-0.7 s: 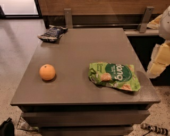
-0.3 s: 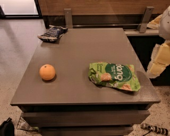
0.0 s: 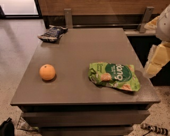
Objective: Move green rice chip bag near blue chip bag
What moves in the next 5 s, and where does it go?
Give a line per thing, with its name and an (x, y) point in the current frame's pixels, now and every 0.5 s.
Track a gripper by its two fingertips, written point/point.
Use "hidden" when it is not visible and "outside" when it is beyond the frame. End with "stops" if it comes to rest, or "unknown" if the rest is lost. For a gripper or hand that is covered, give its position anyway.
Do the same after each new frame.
green rice chip bag: (114, 76) (114, 76) (114, 76) (113, 76) (113, 76) (112, 77) (111, 77) (111, 77) (111, 73) (112, 61) (113, 36)
robot gripper with yellow fingers: (146, 76)/(145, 27) (127, 77)/(125, 37) (114, 82)/(115, 46) (105, 88)/(109, 54) (96, 94)/(102, 63) (95, 88)/(100, 65) (95, 84)/(99, 66) (95, 83)/(99, 66) (95, 79)/(99, 63) (96, 66)/(100, 53) (96, 44)/(100, 29)

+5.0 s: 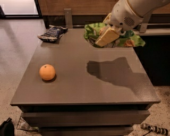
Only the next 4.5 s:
green rice chip bag: (113, 36) (106, 21) (99, 9) (93, 3) (92, 5) (91, 12) (91, 19) (82, 24) (79, 25) (79, 25)
robot gripper with yellow fingers: (96, 44)/(100, 29) (90, 29)/(94, 15) (84, 16)/(88, 5) (80, 9)/(84, 0) (78, 13)/(82, 2) (79, 19)/(82, 10) (79, 24)/(81, 16) (70, 27)/(73, 19) (68, 27)/(71, 20) (68, 27)/(71, 20)

